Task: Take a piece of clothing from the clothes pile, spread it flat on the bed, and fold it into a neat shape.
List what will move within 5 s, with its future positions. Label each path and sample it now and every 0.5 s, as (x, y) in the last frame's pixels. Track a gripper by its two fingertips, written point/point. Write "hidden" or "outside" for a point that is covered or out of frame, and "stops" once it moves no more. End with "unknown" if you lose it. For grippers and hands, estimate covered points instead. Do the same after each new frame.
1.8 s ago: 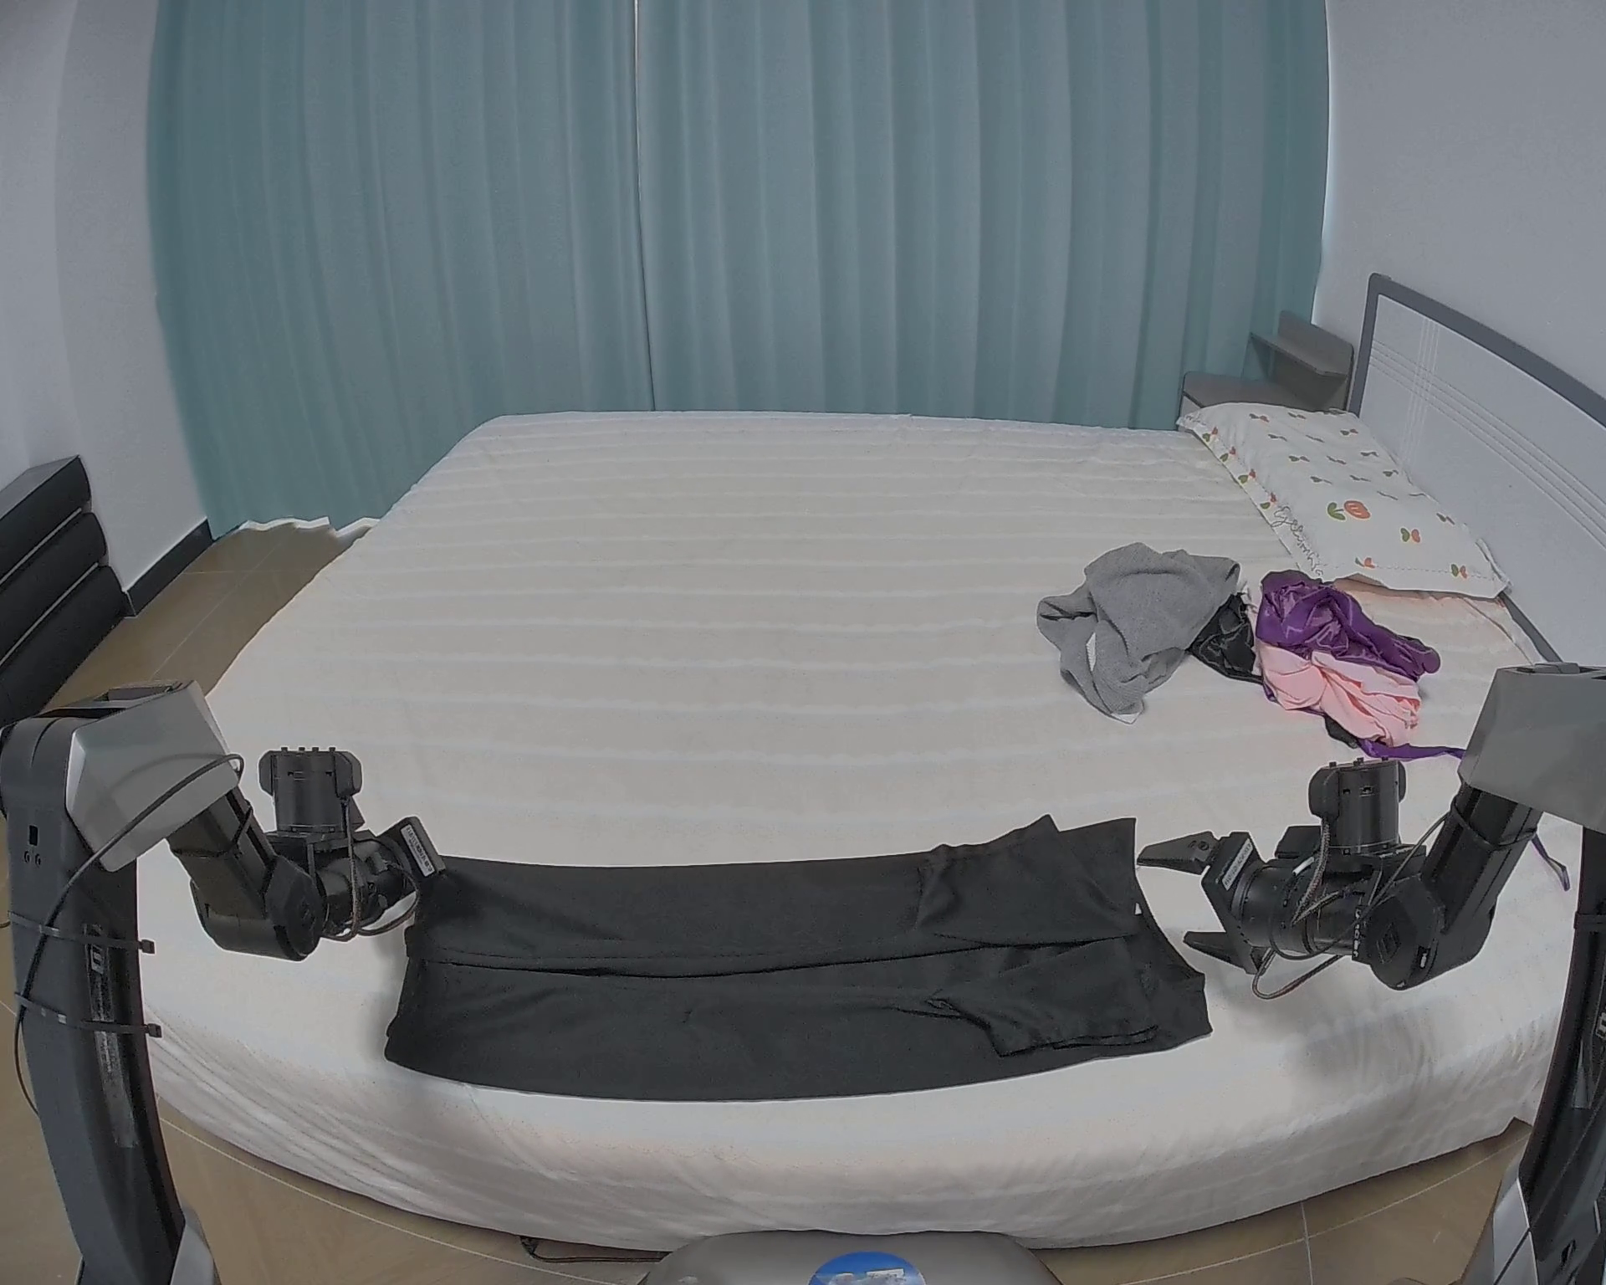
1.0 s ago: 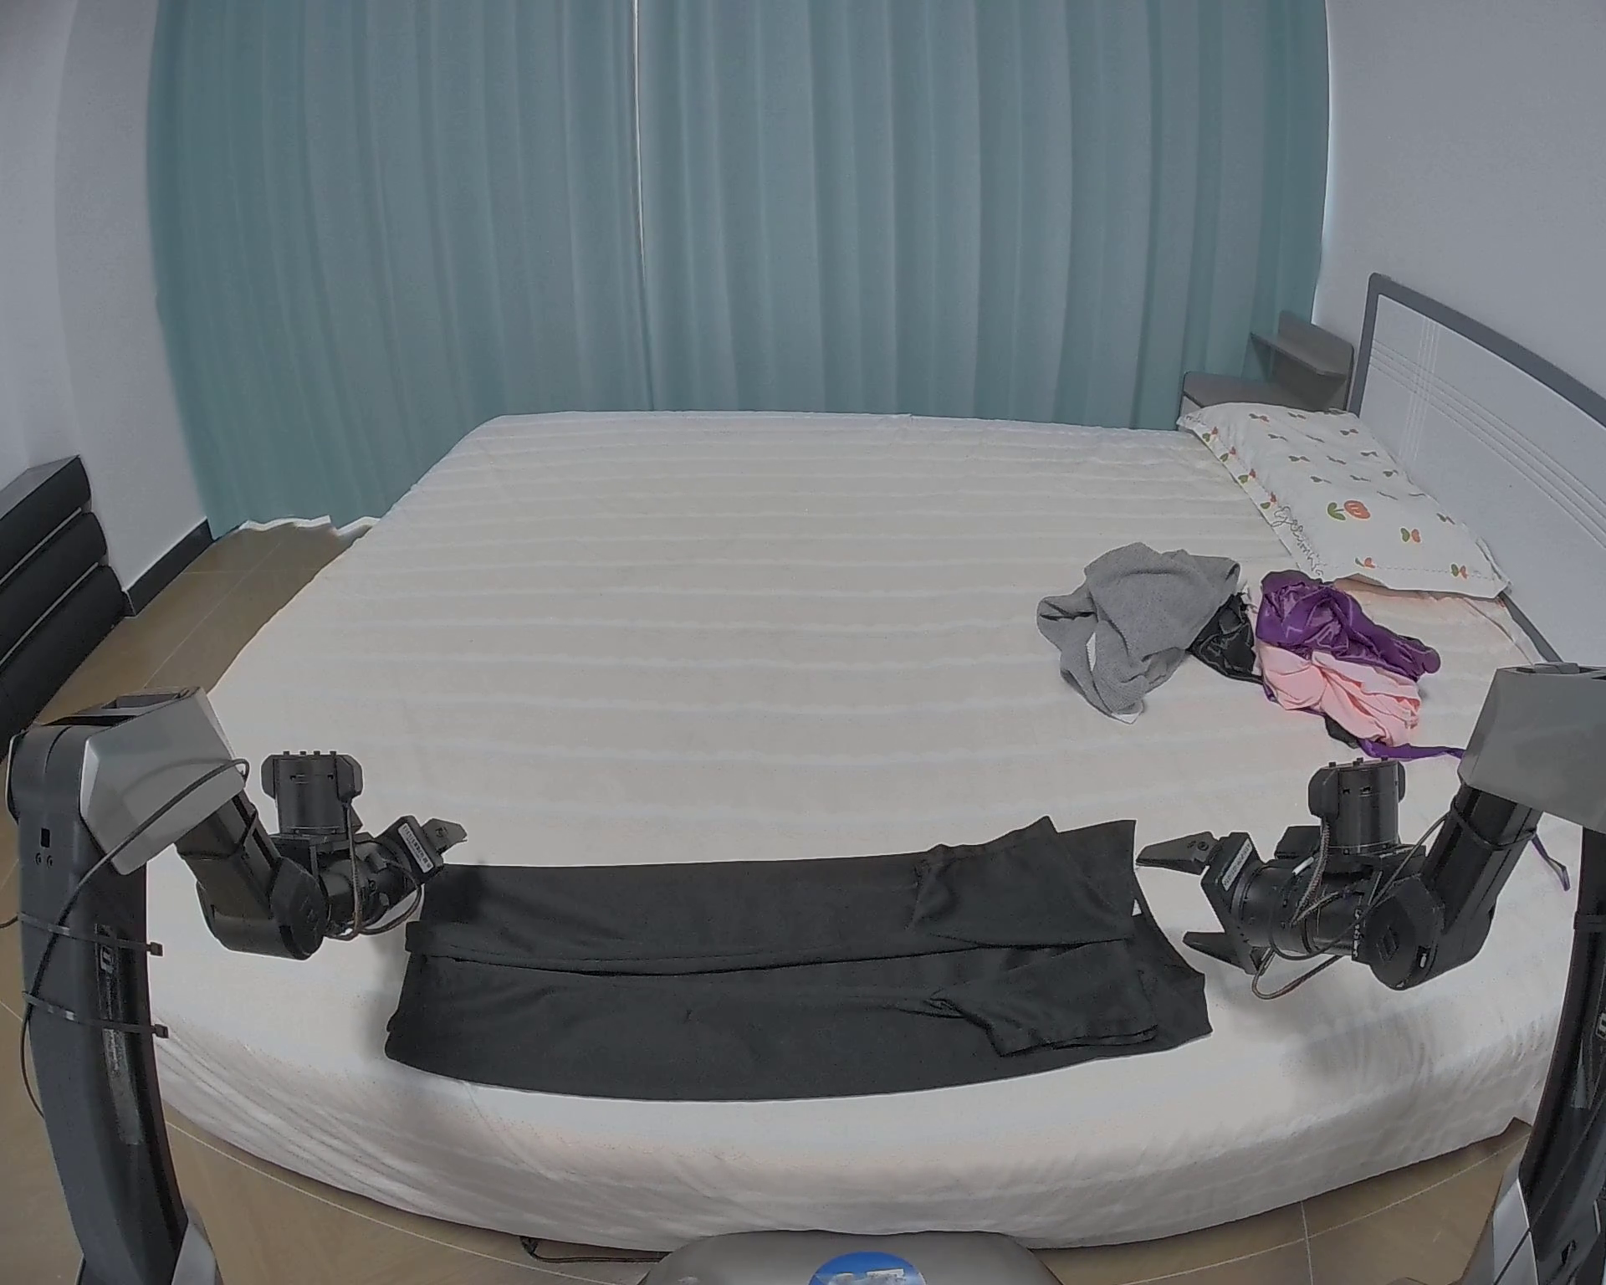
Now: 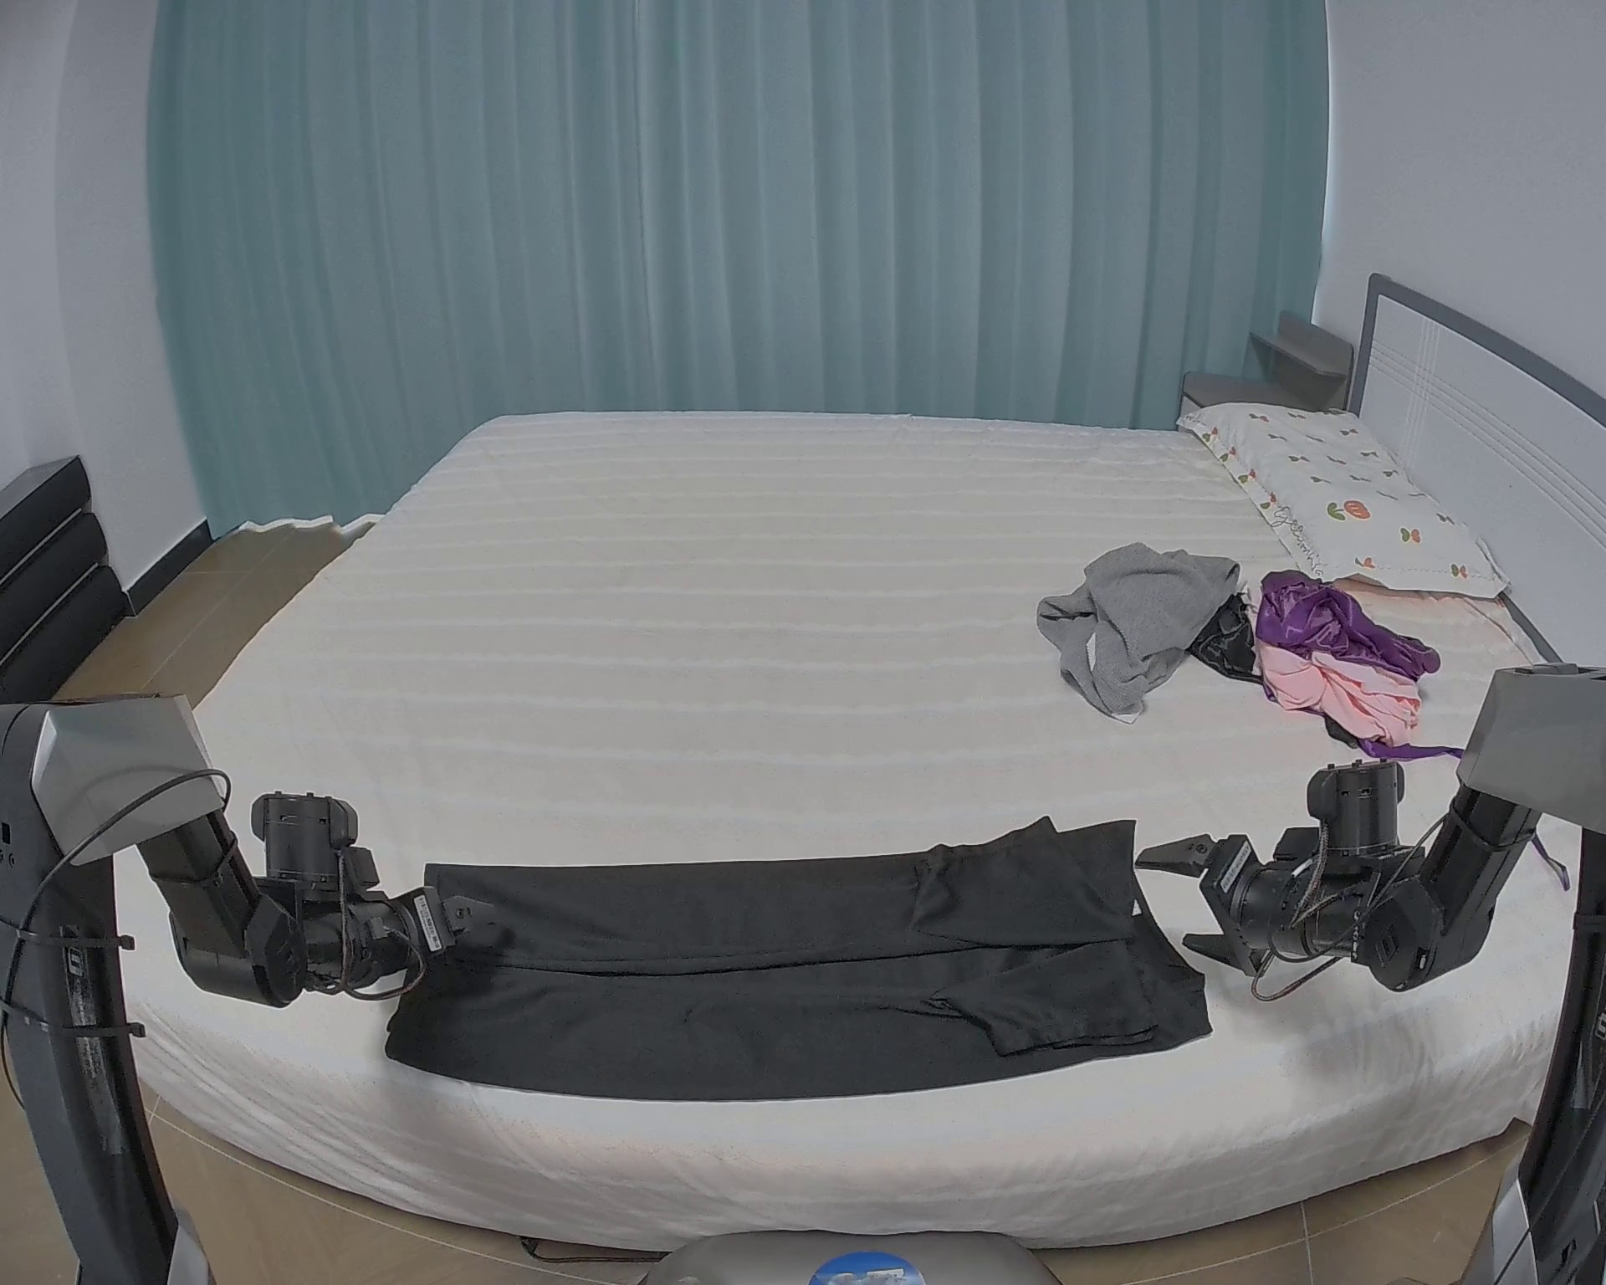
black trousers: (811, 971) (811, 971) (811, 971) (810, 959) (802, 940) (774, 938) (728, 937) (679, 937) (632, 941) stops
robot's left gripper: (412, 946)/(493, 916) (445, 948)/(473, 938) (451, 947)/(458, 945) (453, 950)/(460, 947) (462, 931)/(468, 928) (487, 897)/(494, 894) (550, 880)/(557, 877) (654, 843)/(663, 840) (728, 863)/(740, 858) (699, 871)/(805, 811) (595, 860)/(683, 781)

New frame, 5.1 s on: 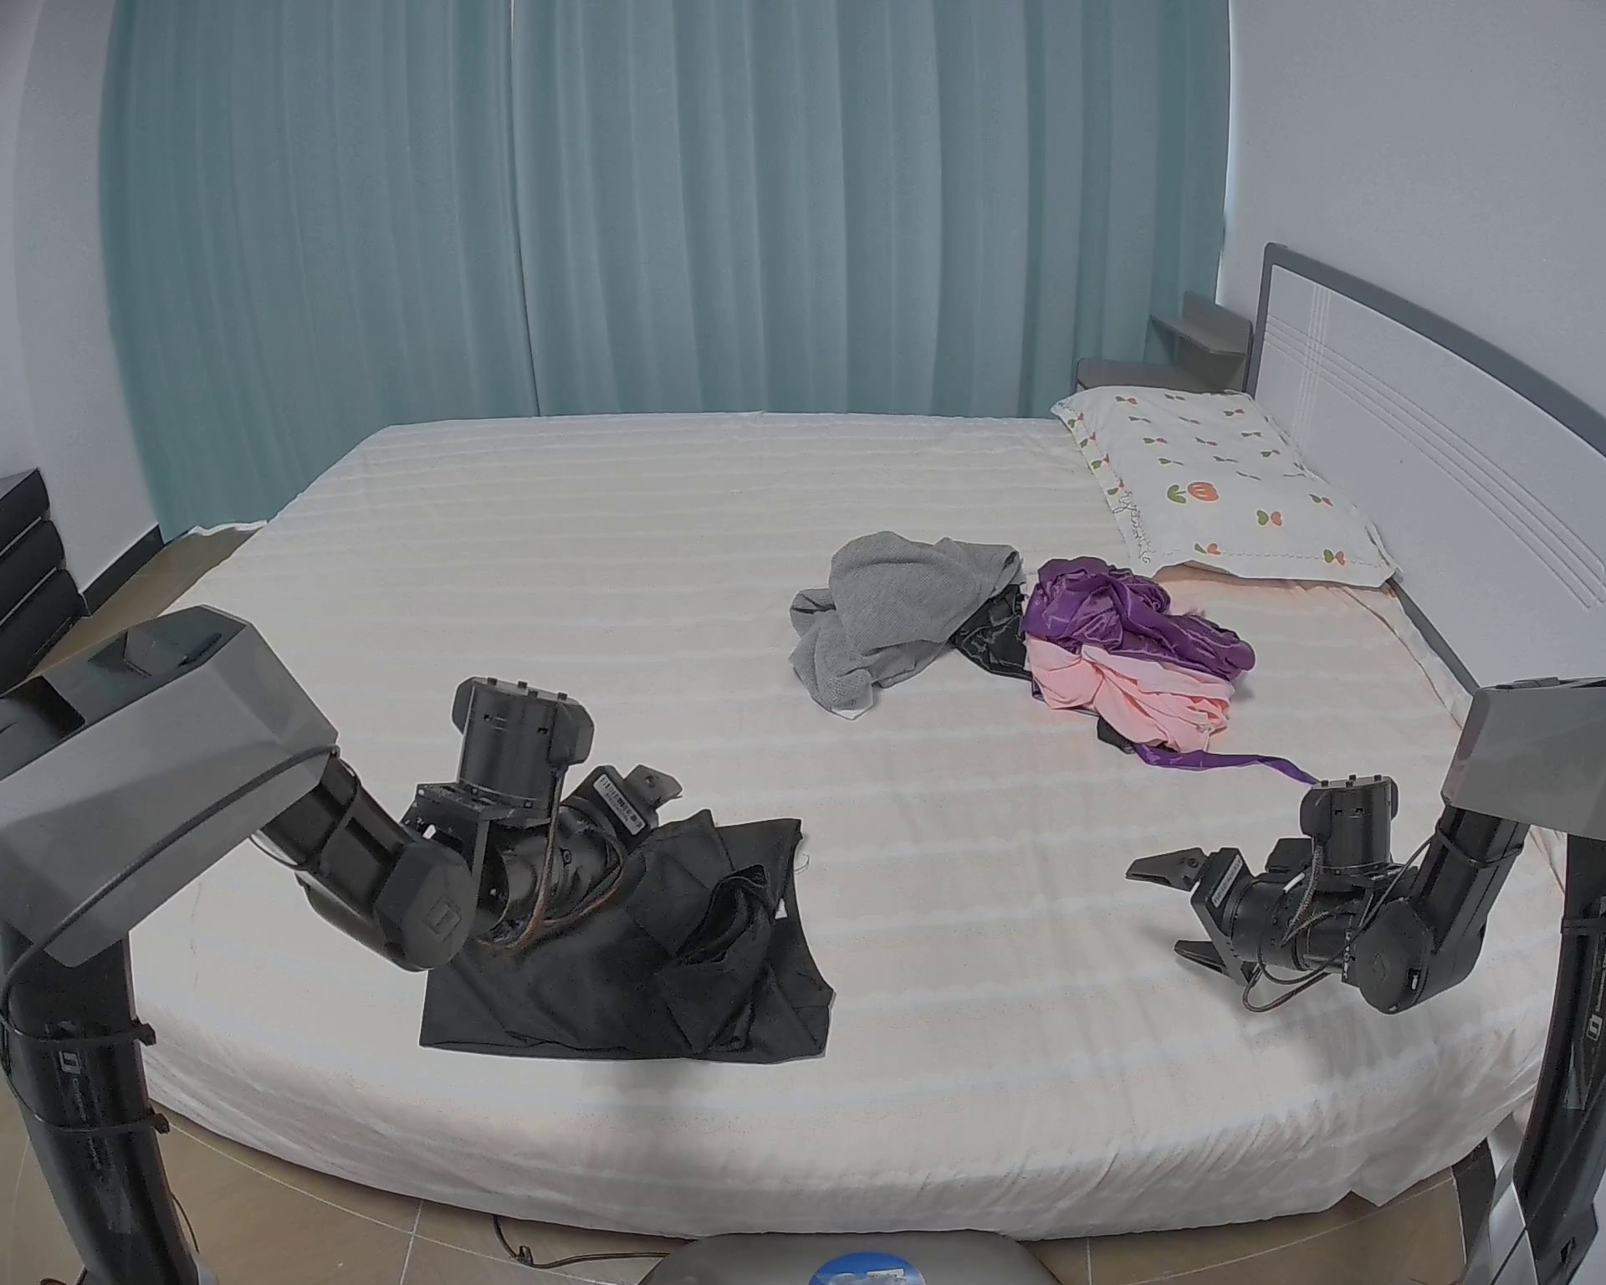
black trousers: (630, 949) (670, 949) (773, 951) (888, 954) (926, 964) (934, 966) stops
robot's left gripper: (583, 873)/(667, 792) (533, 940)/(588, 844) (524, 958)/(579, 864) stops
robot's right gripper: (1131, 873)/(1178, 946) (1131, 873)/(1179, 945) (1135, 868)/(1184, 941) (1064, 905)/(1137, 962) (1050, 963)/(1148, 983) (1024, 972)/(1131, 980) (1025, 1021)/(1136, 1017) (1120, 982)/(1219, 996) (1105, 937)/(1192, 967) (955, 921)/(1050, 952) (934, 901)/(1031, 932)

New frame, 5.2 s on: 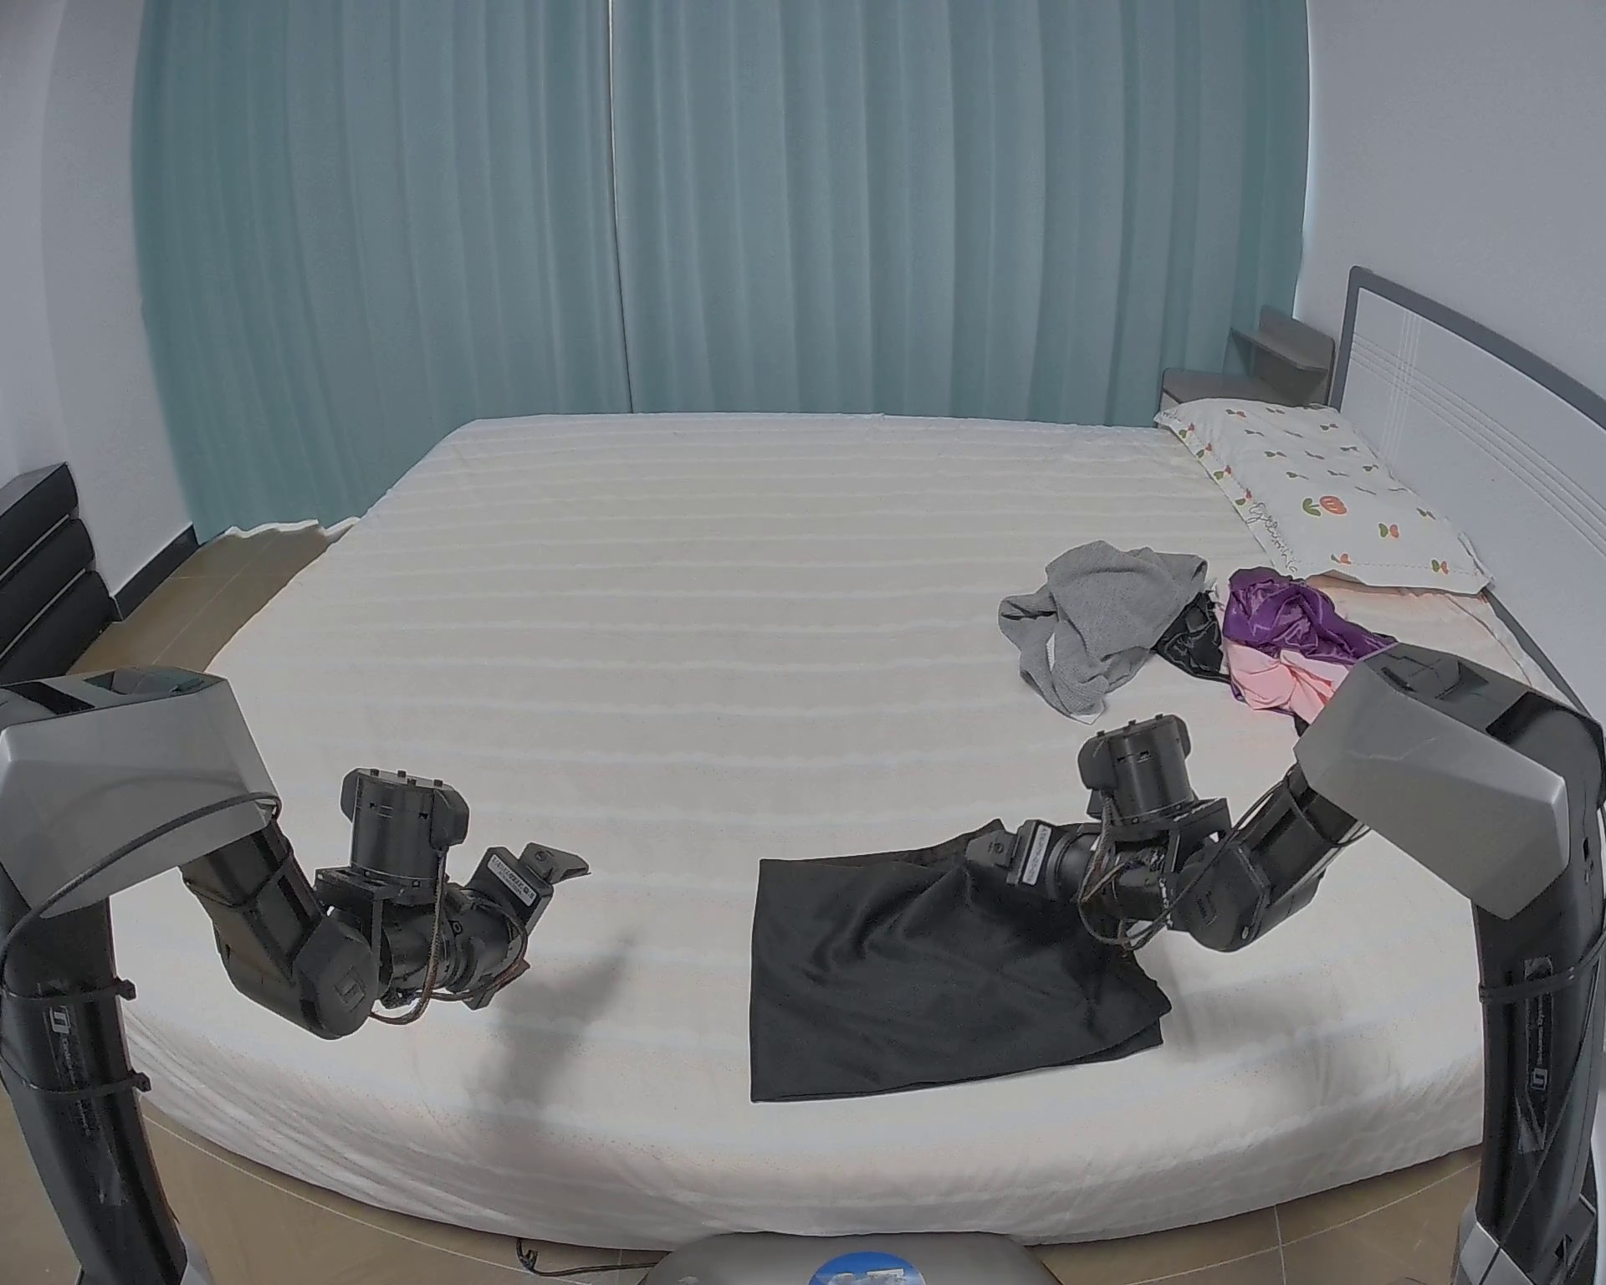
robot's left gripper: (524, 962)/(582, 871) (525, 962)/(582, 870) (526, 959)/(583, 867) (569, 915)/(632, 827) (685, 880)/(766, 808) (736, 891)/(824, 831) (743, 894)/(831, 837) (756, 857)/(761, 853) (734, 853)/(738, 849) (728, 851)/(734, 845) (673, 893)/(752, 824)
robot's right gripper: (977, 852)/(1071, 884) (1045, 812)/(1123, 855) (1032, 822)/(1099, 860) (1086, 839)/(1090, 842) (1131, 825)/(1134, 829) (1134, 830)/(1137, 834) (1118, 840)/(1121, 843) (1122, 836)/(1125, 839) (1126, 826)/(1129, 829) (1122, 833)/(1130, 842) (1102, 862)/(1162, 918)

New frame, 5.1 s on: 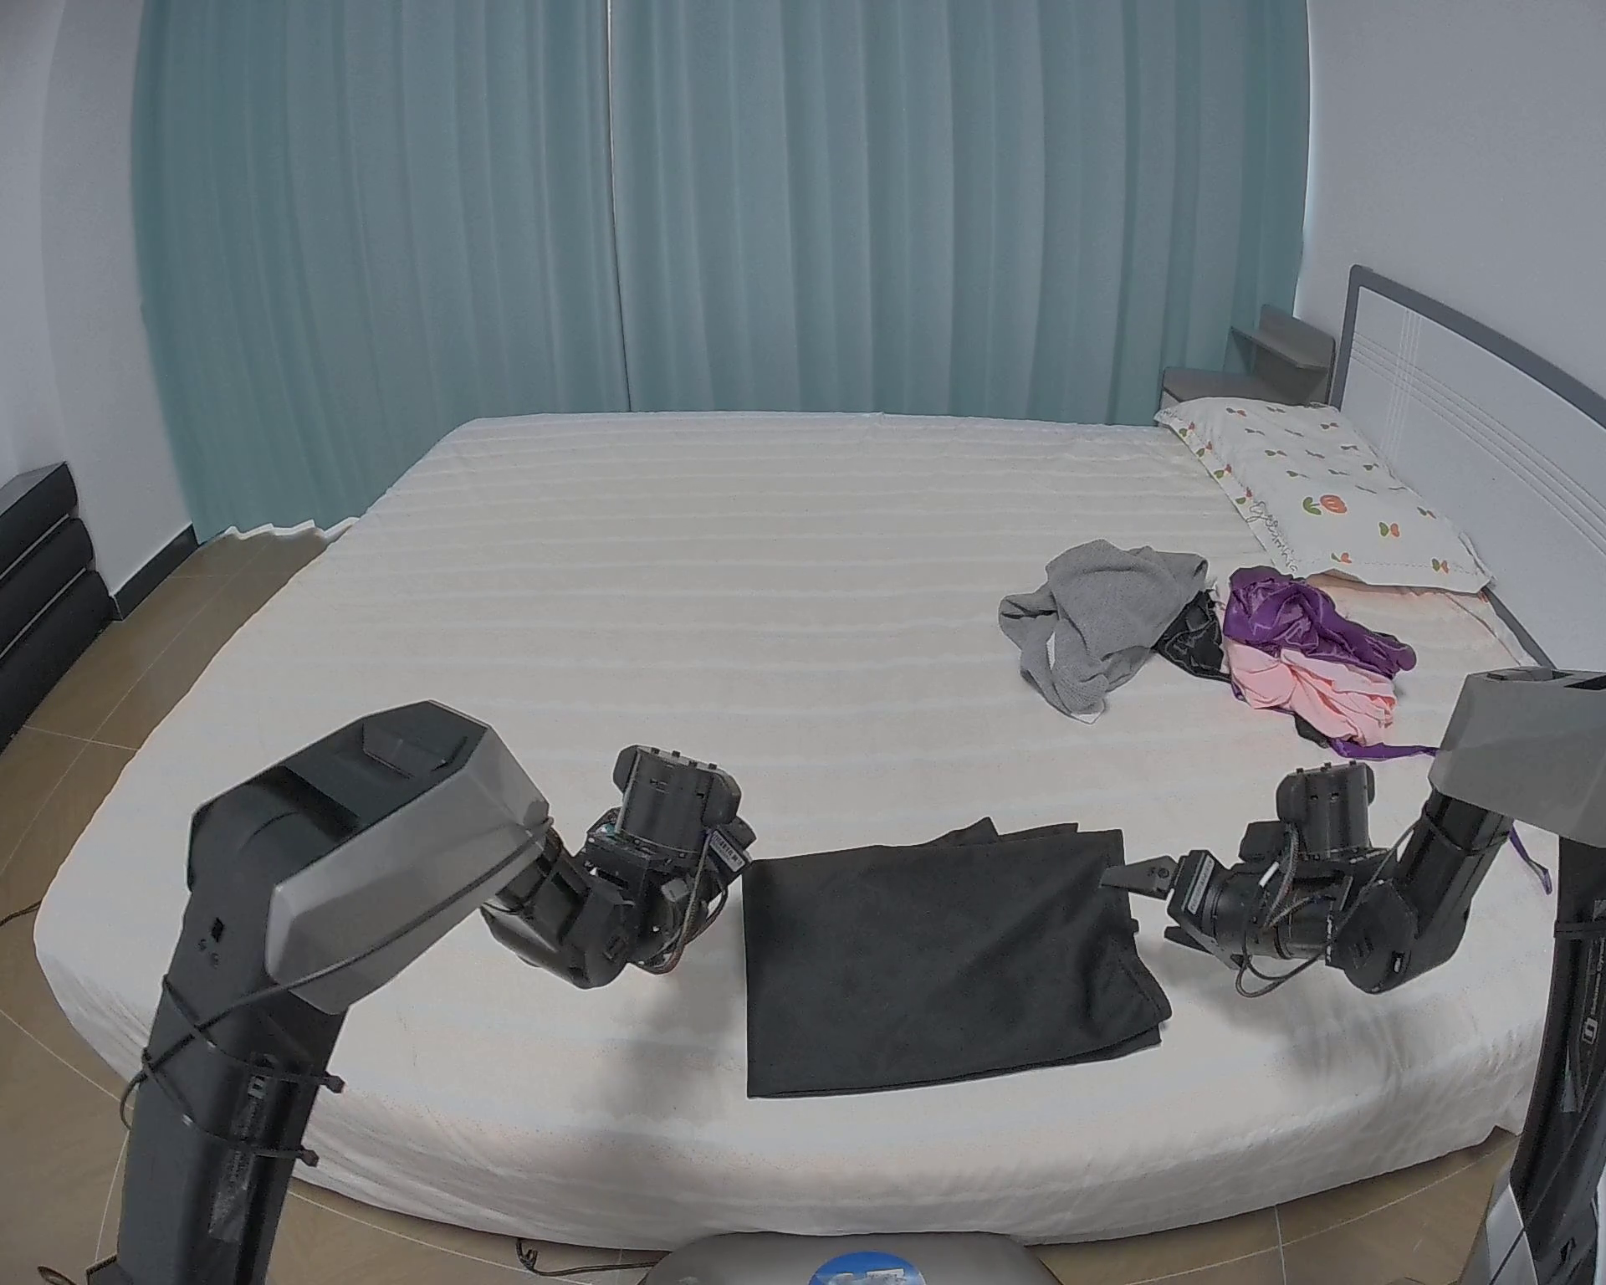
robot's left gripper: (664, 905)/(742, 833) (600, 960)/(668, 871) (582, 963)/(647, 873) stops
robot's right gripper: (1106, 880)/(1168, 931) (1111, 951)/(1175, 974) (1115, 985)/(1154, 994) (1167, 1010)/(1171, 1011) (1181, 1023)/(1185, 1023) (1146, 970)/(1209, 986) (1106, 844)/(1163, 881) (1064, 821)/(1119, 864) (1109, 836)/(1113, 839) (1114, 826)/(1118, 829) (1095, 807)/(1139, 848)

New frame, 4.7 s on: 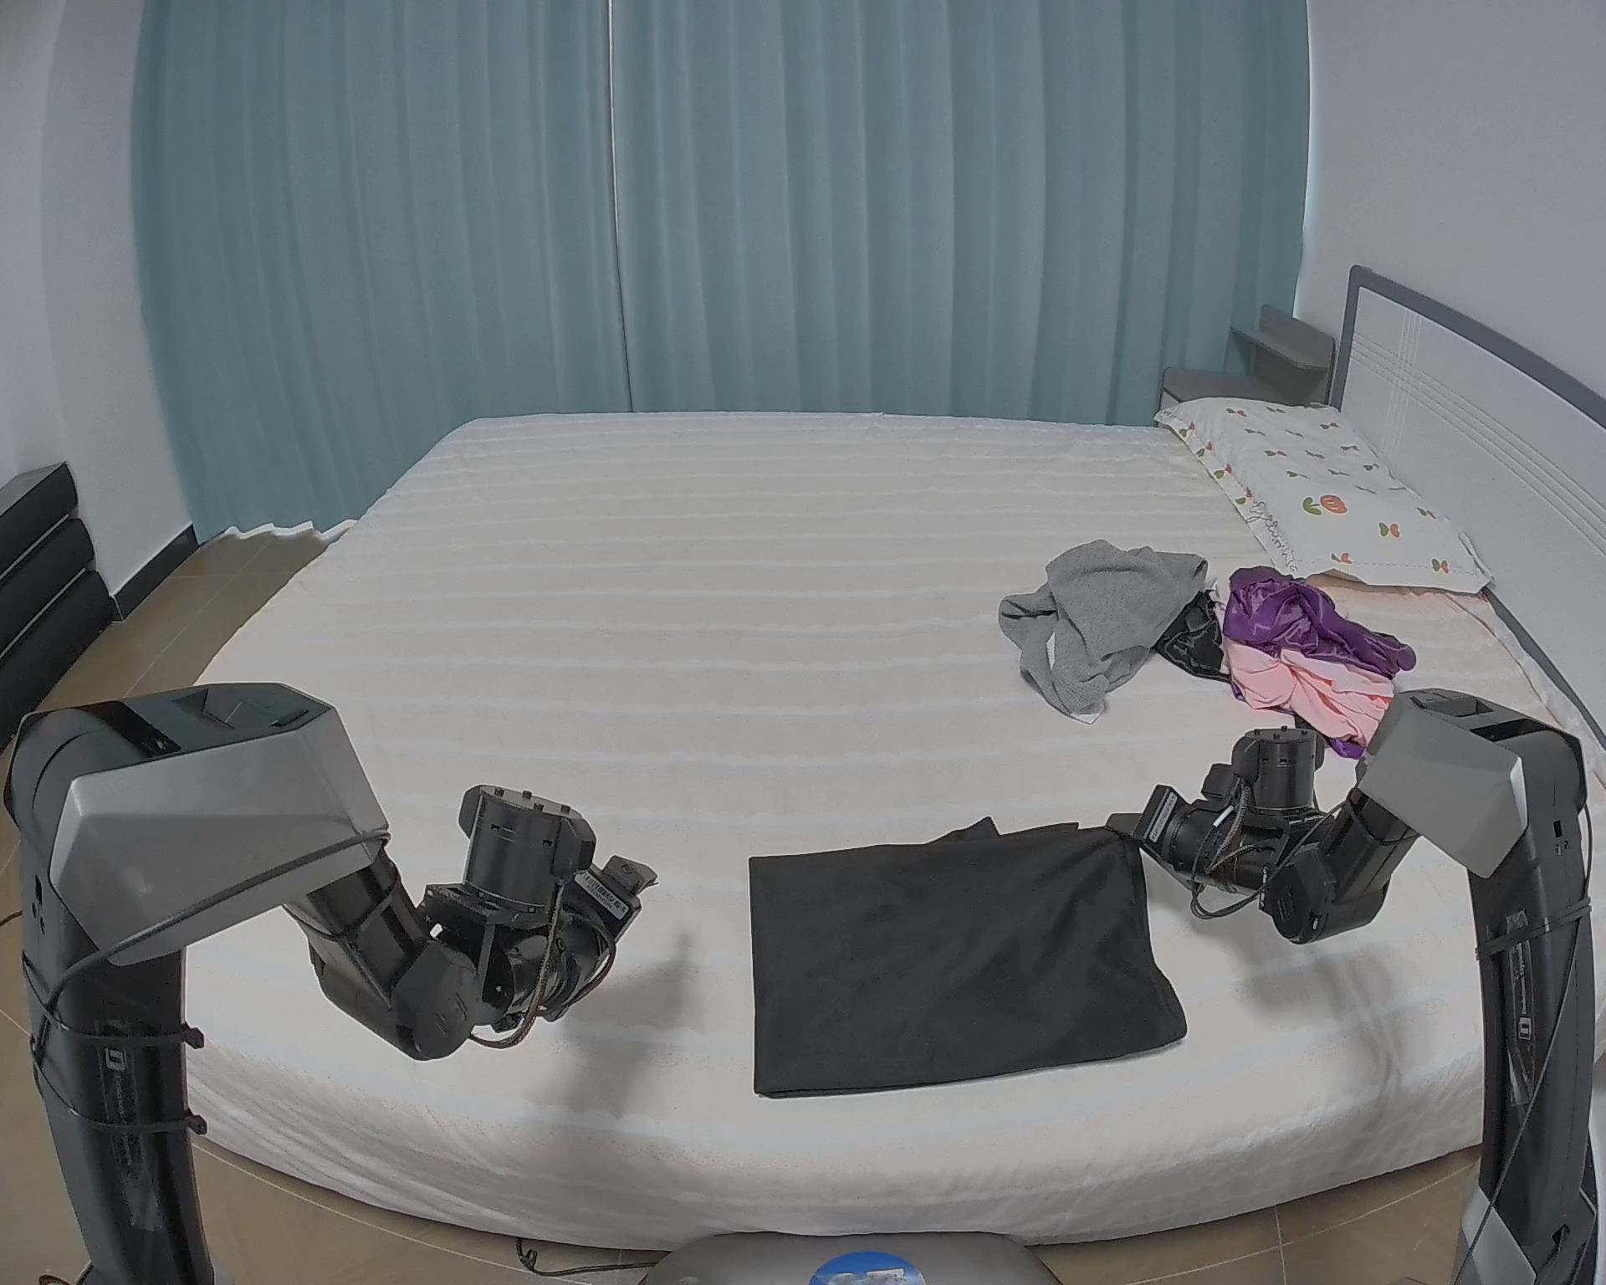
black trousers: (956, 959) (956, 959) (956, 959) (953, 934) (946, 919) (858, 924) (828, 934) stops
robot's left gripper: (581, 969)/(648, 880) (583, 965)/(649, 874) (577, 967)/(641, 876) (578, 965)/(642, 874) (578, 963)/(642, 872) (579, 961)/(644, 870) (569, 945)/(634, 855) (581, 934)/(666, 871) (620, 943)/(712, 895) (603, 948)/(694, 899) (617, 947)/(688, 910)
robot's right gripper: (1113, 823)/(1117, 826) (1113, 796)/(1162, 852) (1171, 801)/(1210, 870) (1175, 821)/(1204, 899) (1177, 819)/(1205, 896) (1177, 820)/(1206, 898) (1174, 824)/(1203, 902) (1173, 825)/(1202, 901) stops

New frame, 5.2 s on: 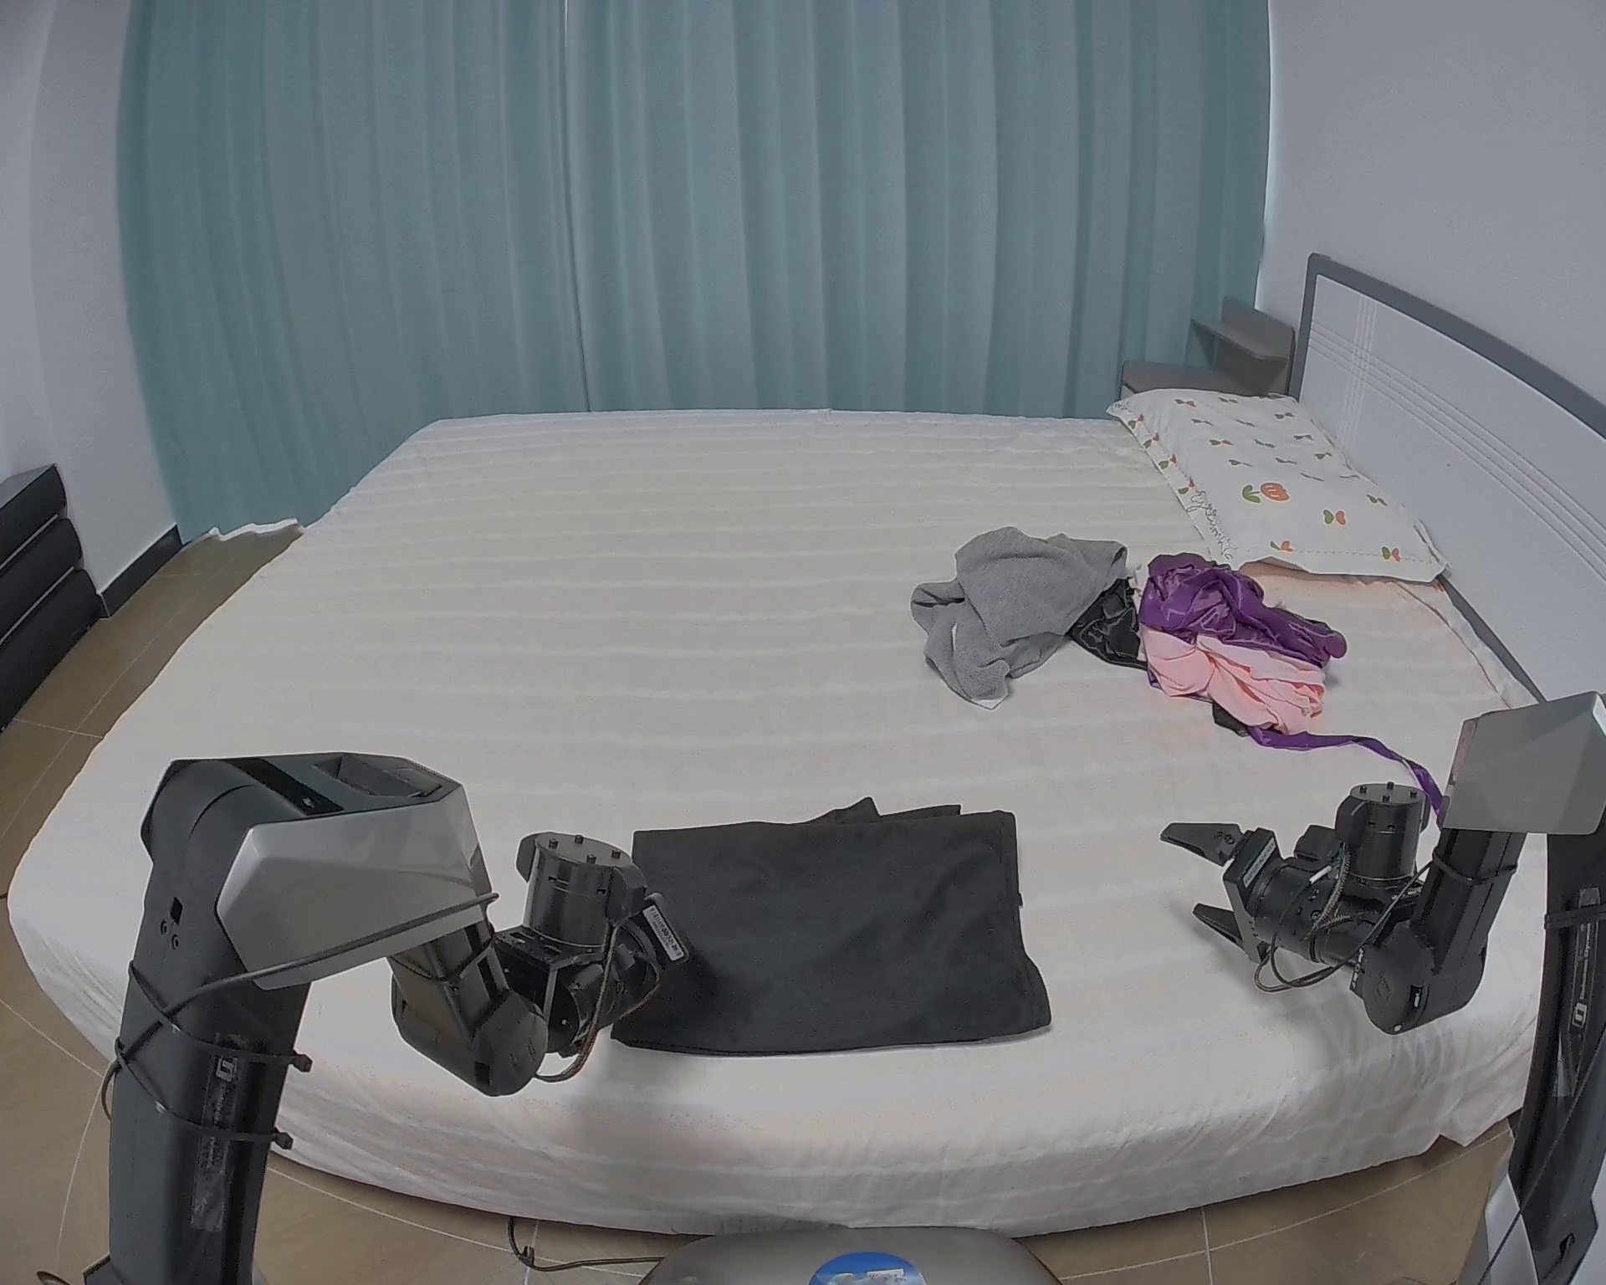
black trousers: (828, 934) (826, 931) (823, 931) (821, 934) (813, 939) (802, 942) (805, 948) (816, 959) stops
robot's left gripper: (648, 930)/(657, 925) (643, 928)/(648, 925) (641, 929)/(647, 926) (631, 924)/(636, 920) (607, 915)/(612, 912) (592, 918)/(597, 914) (590, 931)/(596, 927) (587, 957)/(626, 934) (539, 928)/(617, 860) (440, 824)/(521, 744) (195, 753)/(292, 688)
robot's right gripper: (1167, 835)/(1198, 909) (1167, 835)/(1198, 910) (1166, 835)/(1197, 909) (1166, 835)/(1197, 909) (1167, 835)/(1197, 910) (1167, 835)/(1198, 909) (1167, 835)/(1197, 909) (1166, 835)/(1197, 909) (1167, 838)/(1199, 911) (1231, 789)/(1277, 842) (1375, 798)/(1421, 810)

